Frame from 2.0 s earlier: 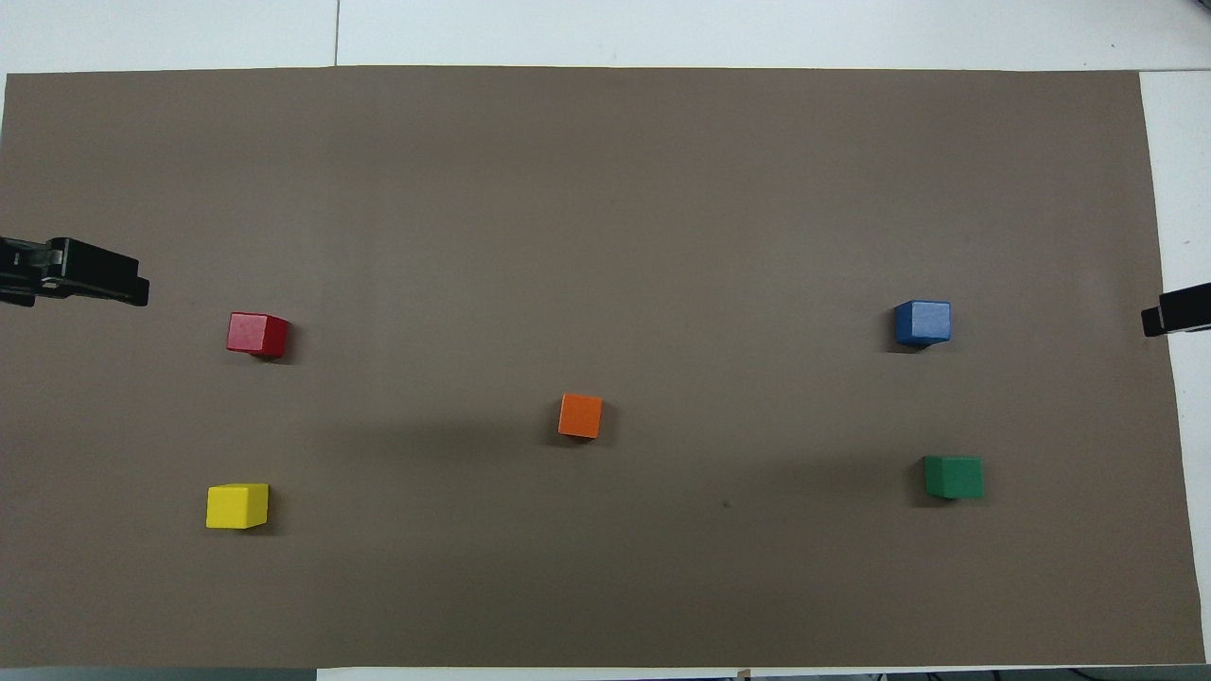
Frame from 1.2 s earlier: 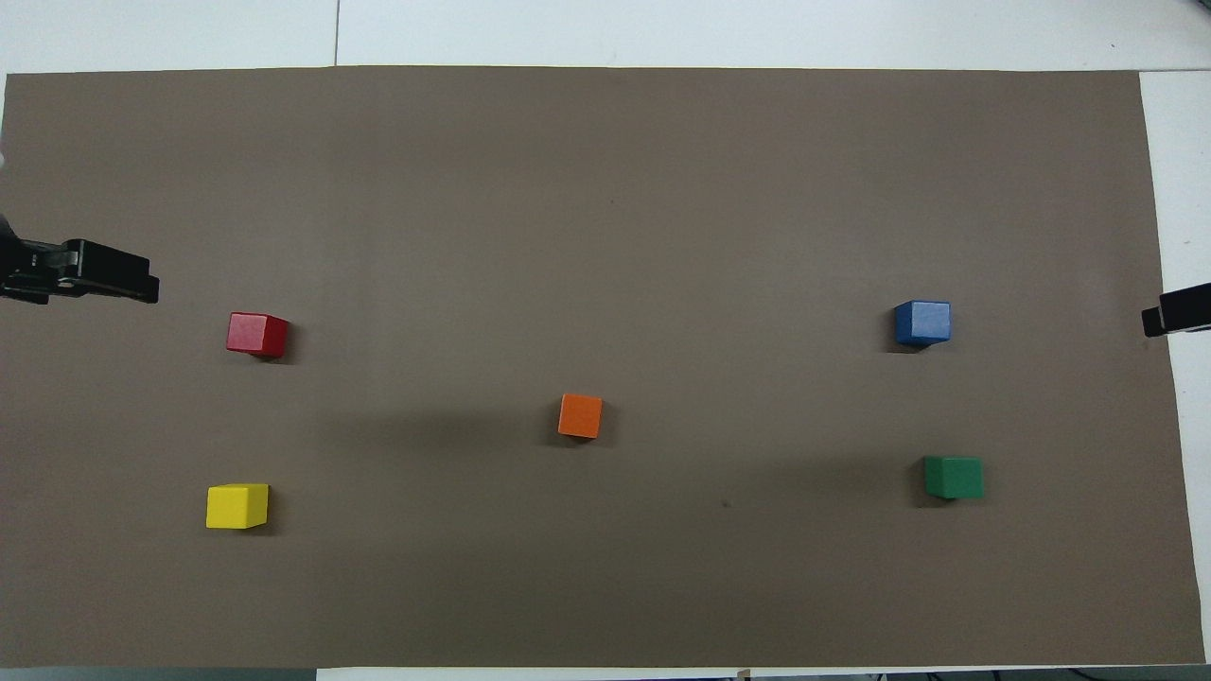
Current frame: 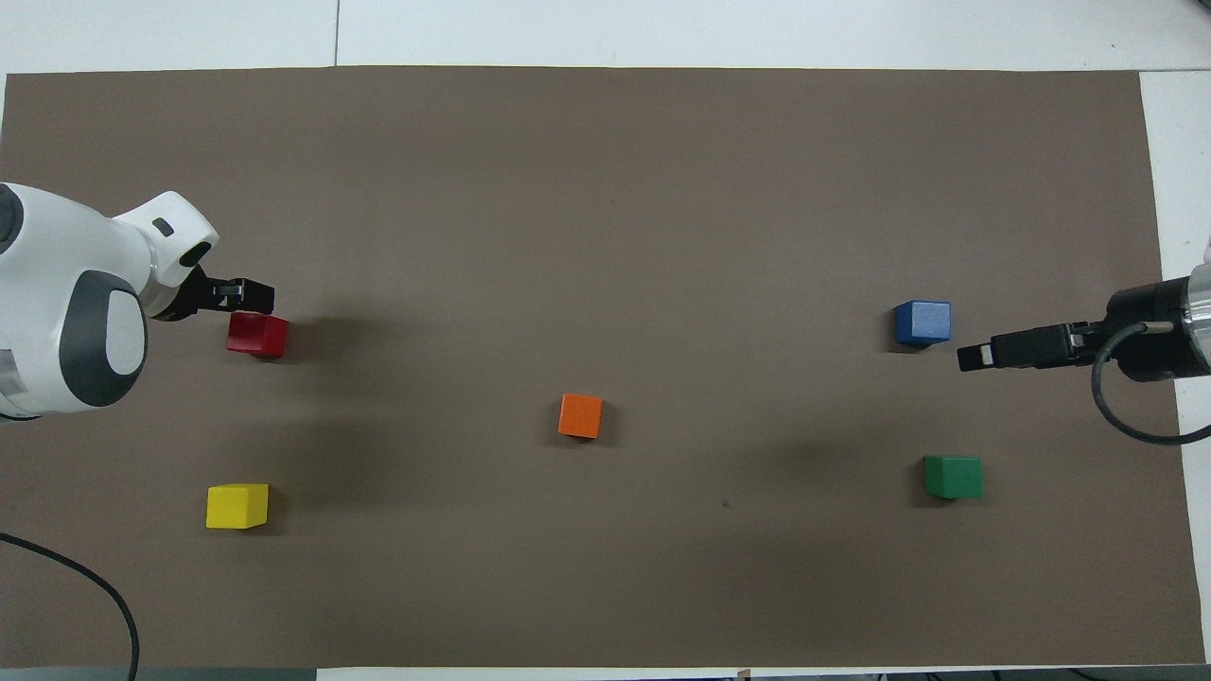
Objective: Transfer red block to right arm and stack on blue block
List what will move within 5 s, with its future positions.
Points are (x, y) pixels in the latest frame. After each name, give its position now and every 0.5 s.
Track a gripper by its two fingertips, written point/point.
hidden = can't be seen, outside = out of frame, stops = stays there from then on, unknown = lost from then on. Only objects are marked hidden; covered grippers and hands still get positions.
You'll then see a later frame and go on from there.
red block: (257, 335) (257, 335) (250, 331) (253, 328) (393, 406) (522, 425) (588, 408) (599, 434) (594, 464) (589, 473) (580, 473)
robot's left gripper: (264, 303)/(194, 303) (281, 321)/(214, 320) (277, 325)/(239, 326) (269, 301)/(224, 323) (402, 368)/(361, 419) (531, 425)/(508, 492) (595, 376)/(592, 443) (604, 400)/(601, 464) (595, 428)/(587, 490) (591, 435)/(582, 496) (577, 418)/(563, 509)
robot's right gripper: (1018, 356)/(964, 359) (911, 350)/(896, 357) (855, 358)/(868, 368) (787, 371)/(831, 378) (733, 391)/(807, 394) (678, 410)/(763, 411) (622, 430)/(708, 434) (584, 445)/(672, 452) (560, 463)/(648, 473) (560, 467)/(612, 476) (551, 470)/(602, 478)

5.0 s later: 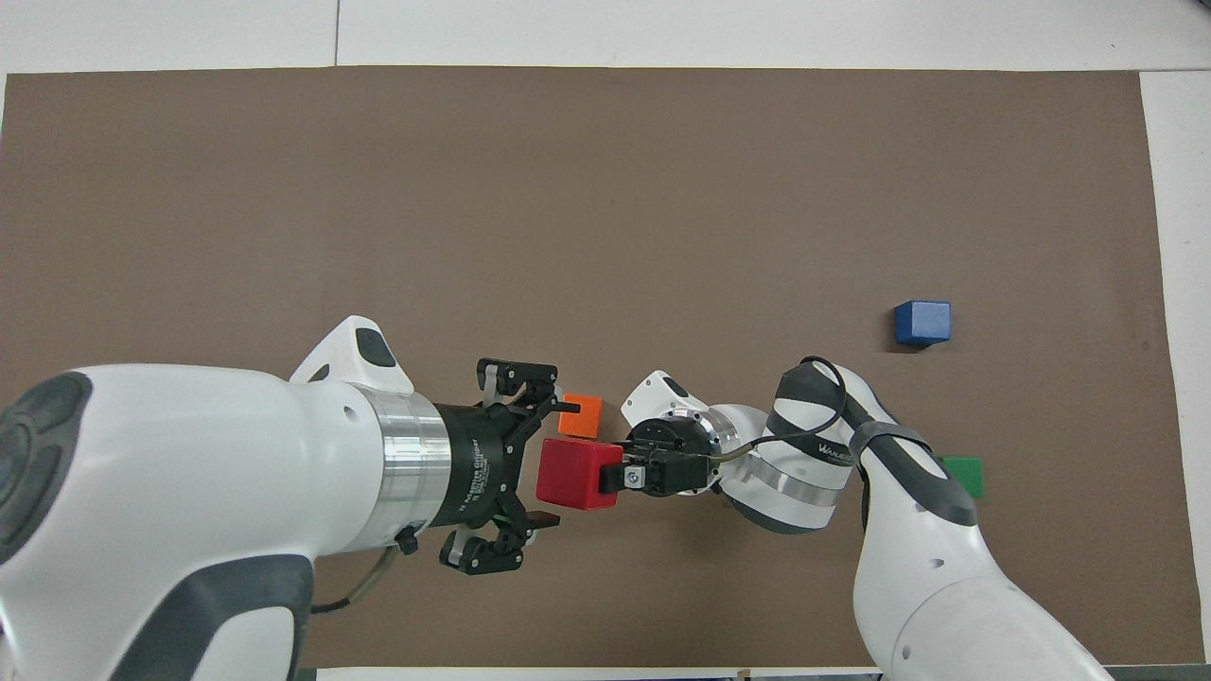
red block: (579, 473) (556, 454) (531, 413) (570, 400) (655, 404) (779, 389) (908, 366) (969, 357) (971, 335) (955, 324) (946, 318)
robot's left gripper: (570, 412)/(554, 510) (390, 329)/(353, 427) (254, 278)/(182, 343) (148, 248)/(42, 270) (148, 294)/(38, 302) (162, 330)/(49, 336) (129, 307)/(17, 317) (148, 306)/(38, 314) (154, 303)/(46, 312) stops
robot's right gripper: (551, 470)/(602, 479) (530, 453)/(575, 463) (505, 410)/(536, 417) (540, 404)/(554, 407) (643, 401)/(638, 414) (783, 376)/(761, 396) (929, 360)/(890, 372) (991, 355)/(942, 355) (996, 339)/(951, 336) (982, 324)/(937, 320) (970, 317)/(926, 314)

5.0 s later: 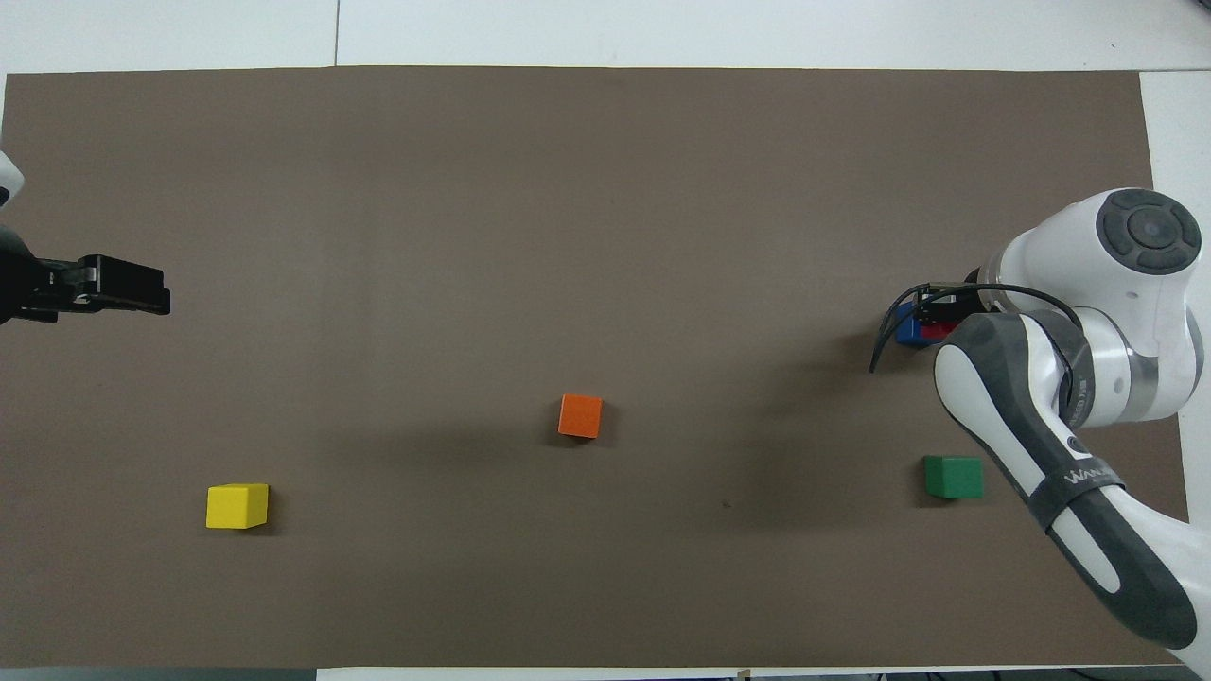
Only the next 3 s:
robot's right gripper: (970, 318)/(926, 314) (969, 317)/(926, 314) (988, 313)/(915, 306) (1043, 258)/(959, 259) (1155, 290)/(1049, 295) outside/(1115, 356) outside/(1121, 334)

